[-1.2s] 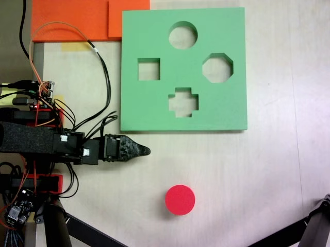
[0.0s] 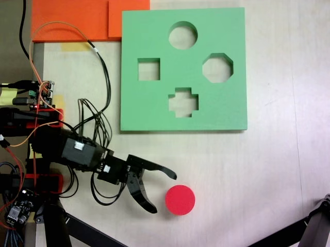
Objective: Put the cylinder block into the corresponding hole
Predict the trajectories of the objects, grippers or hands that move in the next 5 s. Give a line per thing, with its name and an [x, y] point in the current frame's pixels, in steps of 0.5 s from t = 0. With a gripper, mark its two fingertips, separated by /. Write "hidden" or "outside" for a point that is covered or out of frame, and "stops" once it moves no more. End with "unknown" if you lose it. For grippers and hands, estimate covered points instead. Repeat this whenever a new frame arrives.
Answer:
red cylinder block: [180, 200] [184, 196] [189, 191] [196, 169] [197, 83] [190, 42] [185, 38] [181, 37] [182, 31] stops
black robot gripper: [176, 178]/[156, 211] [185, 178]/[166, 213] [196, 175]/[180, 210] [206, 154]/[197, 190] [197, 66]/[208, 100] [188, 27]/[205, 57] [182, 23]/[200, 53] [175, 23]/[196, 53] [175, 16]/[197, 44] [174, 12]/[197, 38] [169, 16]/[191, 43]

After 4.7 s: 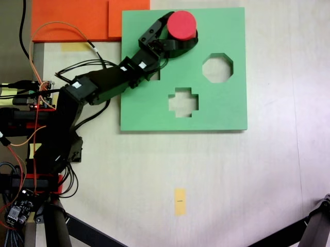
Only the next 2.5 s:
black robot gripper: [174, 13]/[197, 39] [165, 18]/[188, 46] [157, 39]/[177, 66] [158, 127]/[163, 135] [155, 158]/[154, 158] [151, 153]/[151, 153]

